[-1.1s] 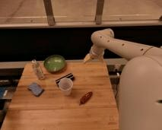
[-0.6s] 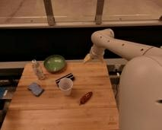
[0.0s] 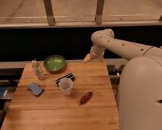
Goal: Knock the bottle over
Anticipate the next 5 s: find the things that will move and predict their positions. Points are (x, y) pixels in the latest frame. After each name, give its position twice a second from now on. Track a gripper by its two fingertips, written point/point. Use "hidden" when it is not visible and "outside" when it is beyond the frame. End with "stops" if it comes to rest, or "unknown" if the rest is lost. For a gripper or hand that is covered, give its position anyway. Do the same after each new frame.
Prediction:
robot's right gripper: (85, 64)/(100, 62) (85, 64)/(100, 62) (85, 64)/(100, 62) (86, 64)/(98, 63) (90, 63)/(93, 63) (80, 60)/(81, 60) (66, 62)/(67, 62) (59, 63)/(59, 63) (58, 63)/(59, 63) (54, 63)/(55, 62) (51, 62)/(51, 62)

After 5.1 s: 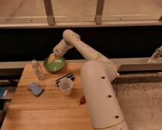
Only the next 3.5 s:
clear plastic bottle: (38, 70) (38, 70) (38, 70) (34, 71) (30, 70) hidden hidden hidden
robot's right gripper: (50, 62)/(50, 62) (46, 63)/(46, 63) (43, 66)/(43, 65) (36, 71)/(36, 71) (31, 73)/(31, 73) (39, 66)/(40, 65) (36, 68)/(42, 64) (35, 68)/(43, 63)

